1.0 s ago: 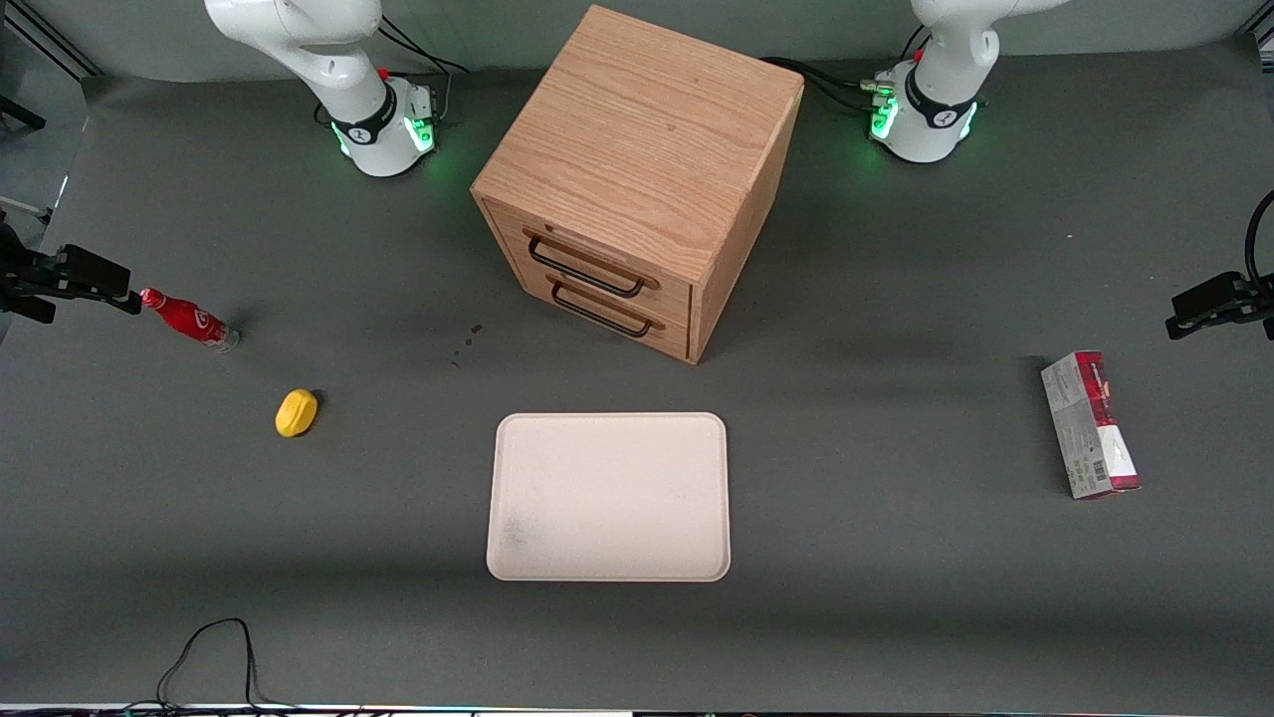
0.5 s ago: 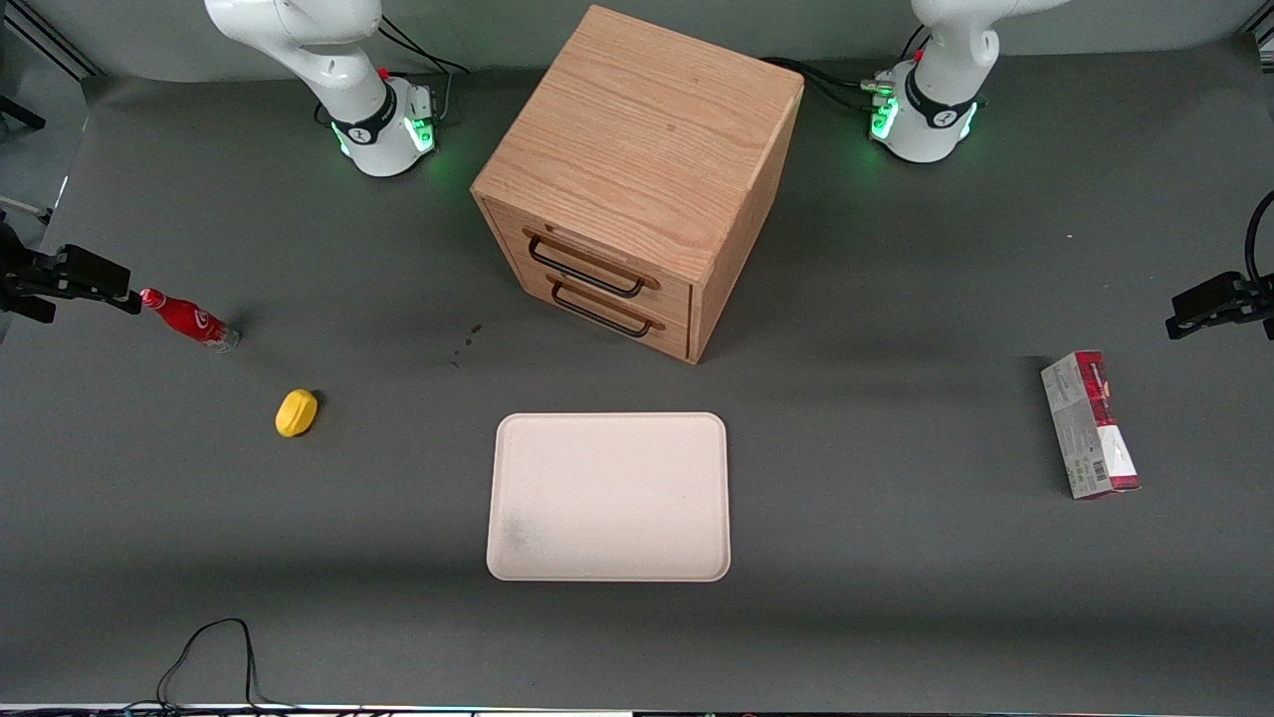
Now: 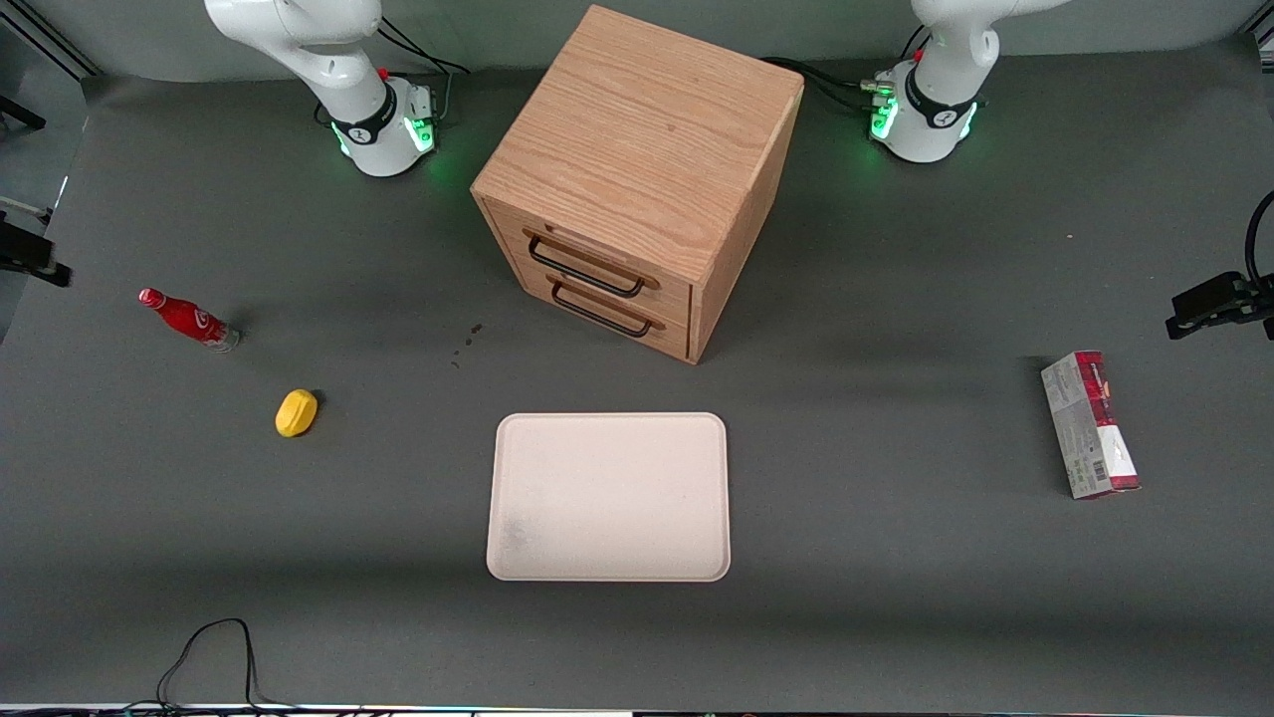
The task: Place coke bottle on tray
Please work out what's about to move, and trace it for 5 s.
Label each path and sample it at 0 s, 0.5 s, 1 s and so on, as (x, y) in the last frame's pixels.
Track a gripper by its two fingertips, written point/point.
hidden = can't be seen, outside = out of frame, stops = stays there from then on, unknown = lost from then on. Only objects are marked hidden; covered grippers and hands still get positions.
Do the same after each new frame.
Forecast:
red coke bottle: (193, 321) (193, 321) (193, 321) (193, 321) (193, 321) (193, 321) (193, 321) (193, 321) (185, 319) (107, 309) (19, 271)
gripper: outside/(65, 280) outside/(40, 211) outside/(54, 200) (18, 258)/(84, 248) (94, 301)/(152, 293) (125, 300)/(178, 293) (131, 307)/(184, 299) (143, 309)/(181, 303) (157, 306)/(174, 304) (58, 297)/(79, 292) outside

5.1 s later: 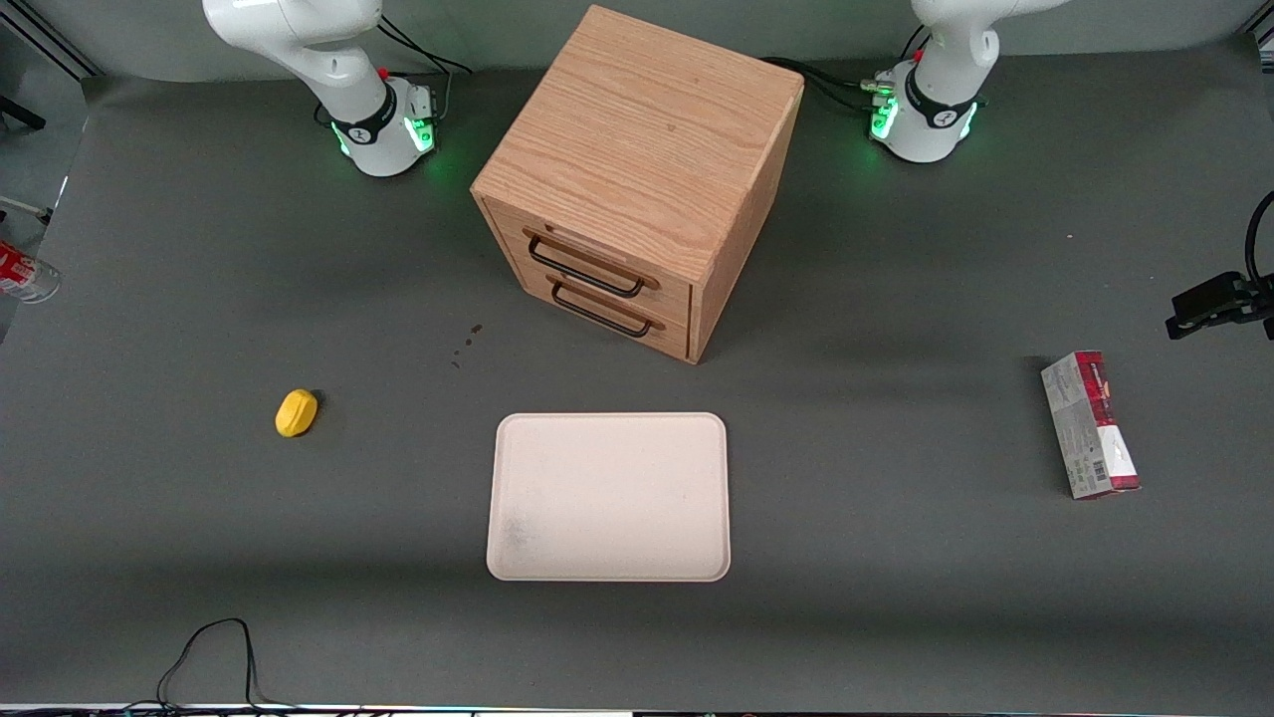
red coke bottle: (10, 267) (114, 358) (333, 410) (426, 449) (492, 491) (503, 513) (508, 519) stops
gripper: outside (17, 328)/(49, 315) (284, 394)/(311, 380) (421, 415)/(446, 401) (457, 478)/(479, 466) (476, 508)/(496, 497) (482, 517)/(507, 504) (436, 502)/(499, 475) (333, 402)/(411, 386) (214, 338)/(294, 333) (123, 321)/(198, 320)

